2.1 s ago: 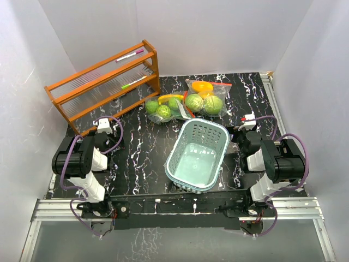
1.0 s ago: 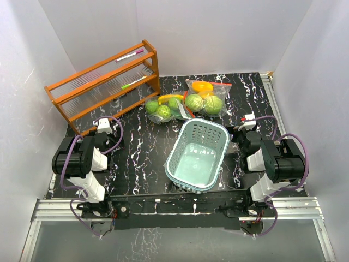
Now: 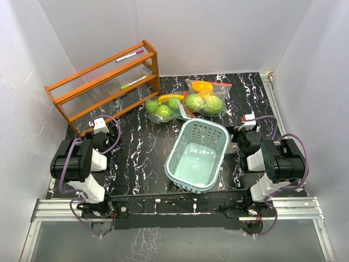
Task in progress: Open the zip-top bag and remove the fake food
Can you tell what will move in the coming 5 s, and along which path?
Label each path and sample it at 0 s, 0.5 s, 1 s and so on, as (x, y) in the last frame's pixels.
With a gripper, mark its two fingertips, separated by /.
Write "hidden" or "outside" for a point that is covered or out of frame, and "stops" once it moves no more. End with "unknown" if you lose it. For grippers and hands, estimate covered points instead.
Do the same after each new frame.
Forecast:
robot's left gripper: (97, 136)/(114, 131) (97, 136)/(114, 131) (97, 136)/(114, 131) (97, 136)/(114, 131) (94, 121)/(112, 116) (110, 97)/(125, 92) (160, 108)/(175, 108) (172, 120)/(178, 122) (179, 127)/(184, 129) (186, 128)/(187, 128) (178, 121)/(195, 127)
robot's right gripper: (225, 127)/(242, 126) (225, 127)/(242, 126) (225, 127)/(242, 126) (225, 127)/(242, 126) (225, 127)/(242, 126) (225, 127)/(242, 126) (225, 127)/(242, 126) (231, 113)/(250, 114) (243, 98)/(262, 105) (241, 98)/(260, 105) (227, 109)/(244, 114)

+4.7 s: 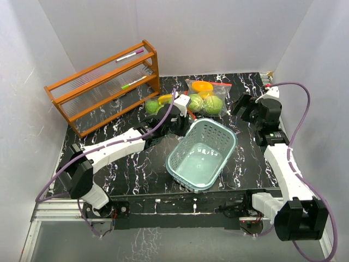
light blue plastic basket: (201, 155) (203, 156) (204, 157) (204, 154) (205, 145) (212, 132) (212, 133) (212, 133) (212, 133) (224, 127) (247, 121)
robot's left gripper: (187, 126)/(190, 127) (176, 113)/(194, 119) (192, 119)/(201, 125) (194, 134)/(196, 136) (195, 121)/(197, 121) (192, 117)/(194, 117) (180, 110)/(200, 111) (139, 109)/(158, 104) (135, 114)/(154, 109) (136, 115)/(155, 111) (141, 116)/(160, 113)
robot's right gripper: (232, 104)/(250, 110) (229, 109)/(242, 114) (234, 125)/(245, 133) (233, 131)/(246, 140) (231, 131)/(244, 140) (234, 133)/(243, 139) (239, 112)/(250, 118) (194, 120)/(206, 121) (188, 125)/(195, 125) (200, 119)/(203, 119) (230, 111)/(233, 111)

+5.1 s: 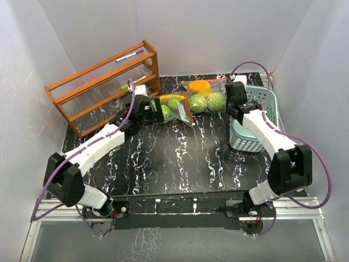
light blue plastic basket: (254, 119) (262, 110) (266, 107) stops
zip-top bag with banana and green produce: (170, 109) (170, 109) (170, 109) (170, 109) (170, 109) (168, 109) (168, 111) (171, 114) (175, 116) (171, 114) (171, 117)
robot's left gripper: (143, 117)/(161, 114) (143, 118)/(162, 115) (143, 123)/(161, 119) (143, 126)/(160, 119) (144, 127)/(161, 122) (146, 125)/(163, 121) (160, 114)/(178, 119) (165, 99)/(182, 110) (182, 108)/(185, 110) (175, 103)/(176, 103) (172, 105)/(172, 105)
robot's right gripper: (232, 109)/(235, 109) (240, 99)/(242, 98) (235, 84)/(251, 84) (192, 103)/(202, 103) (189, 125)/(195, 126) (186, 123)/(187, 123) (183, 109)/(185, 109) (186, 107)/(188, 107) (185, 106)/(187, 106) (183, 103)/(192, 101) (181, 106)/(186, 98)

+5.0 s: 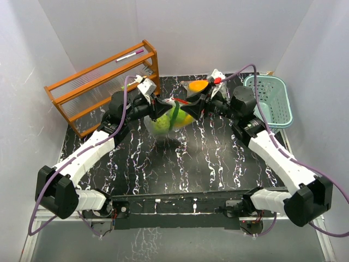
zip-top bag with banana and green produce: (171, 116) (179, 127) (182, 131) (181, 123) (183, 126) (183, 131) (184, 135) (183, 138) stops
robot's left gripper: (172, 105)/(173, 105) (177, 113)/(177, 114) (178, 116)/(178, 116) (175, 109)/(177, 113) (177, 106)/(177, 106) (173, 101)/(178, 114) (179, 113)/(179, 119) (181, 115)/(181, 115) stops
robot's right gripper: (180, 106)/(186, 99) (177, 110)/(180, 102) (177, 106)/(178, 101) (177, 106)/(177, 105) (178, 109)/(179, 108) (179, 112)/(180, 111) (181, 115)/(181, 114) (181, 115)/(181, 114) (181, 115)/(182, 107) (175, 115)/(175, 111) (175, 111)/(175, 109)

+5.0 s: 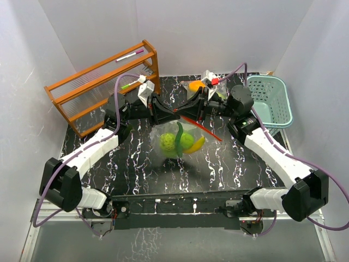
zip-top bag with banana and green produce: (181, 136) (176, 135) (169, 125) (166, 120) (167, 124) stops
robot's left gripper: (181, 116)/(181, 116) (177, 111)/(177, 112) (156, 89)/(157, 89) (161, 97)/(161, 97) (164, 108)/(164, 108) stops
robot's right gripper: (175, 111)/(175, 109) (179, 116)/(180, 114) (190, 135)/(191, 133) (191, 138)/(197, 130) (185, 119)/(191, 114) (180, 127)/(186, 121) (180, 132)/(188, 126) (181, 129)/(189, 124) (182, 130)/(190, 125) (182, 126)/(190, 121) (183, 130)/(191, 125)

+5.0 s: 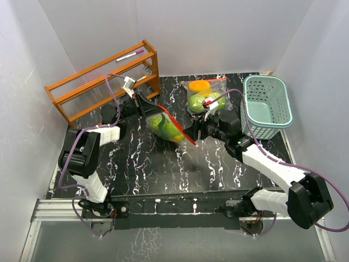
zip-top bag with banana and green produce: (168, 127) (166, 126) (163, 126) (164, 127) (164, 127) (164, 127) (164, 127) (163, 128) (164, 124) (168, 120) (172, 118)
robot's left gripper: (164, 108)/(164, 108) (164, 108)/(164, 108) (164, 109)/(164, 109) (164, 109)/(164, 109) (164, 109)/(164, 109) (164, 109)/(164, 109) (164, 109)/(164, 109) (164, 108)/(164, 109) (164, 107)/(164, 107) (157, 100)/(162, 98) (148, 101)/(161, 95)
robot's right gripper: (183, 130)/(191, 125) (183, 133)/(191, 128) (179, 128)/(187, 123) (177, 122)/(184, 117) (179, 127)/(186, 121) (179, 129)/(187, 124) (179, 133)/(186, 128) (179, 138)/(186, 133) (177, 120)/(179, 119) (181, 116)/(182, 116) (183, 115)/(184, 115)

